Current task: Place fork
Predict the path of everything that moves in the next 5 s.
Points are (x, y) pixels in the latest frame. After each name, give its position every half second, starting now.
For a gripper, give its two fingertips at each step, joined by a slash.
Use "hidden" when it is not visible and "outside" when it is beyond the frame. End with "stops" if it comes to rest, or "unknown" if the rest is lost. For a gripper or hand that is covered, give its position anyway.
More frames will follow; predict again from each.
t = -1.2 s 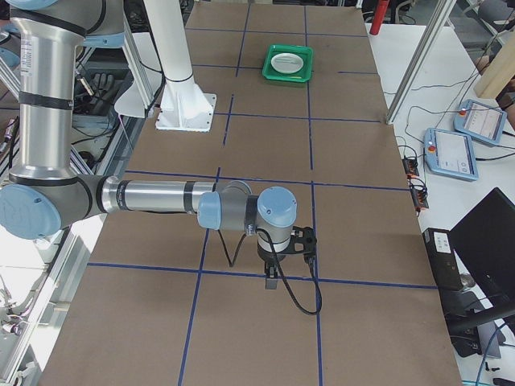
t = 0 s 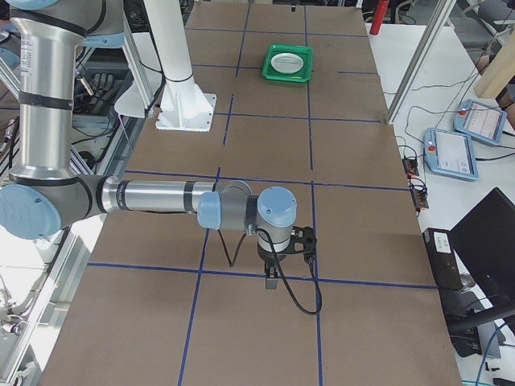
small pale plastic fork: (286, 62) (286, 62) (286, 62) (286, 62) (286, 62) (286, 62) (286, 63) (285, 60) (284, 57) (283, 54) (282, 52)
right gripper: (293, 12)/(293, 10) (291, 25)/(291, 24) (291, 39)/(291, 38) (293, 56)/(293, 54) (292, 62)/(292, 60) (289, 64)/(289, 62) (286, 65)/(286, 63) (284, 62)/(284, 60) (283, 58)/(283, 56) (282, 54)/(282, 53) (284, 52)/(284, 50)

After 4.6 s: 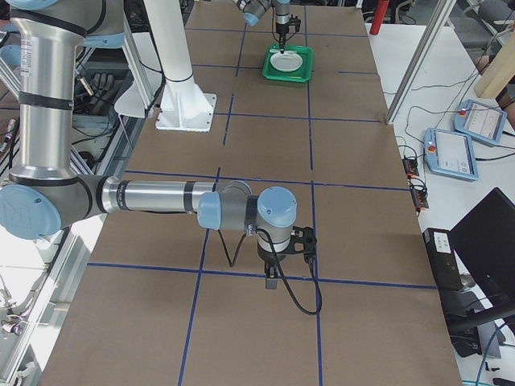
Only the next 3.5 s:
right gripper: (282, 54)/(282, 52) (285, 51)/(285, 49) (288, 49)/(288, 46) (292, 37)/(292, 35) (295, 24)/(295, 21) outside outside outside

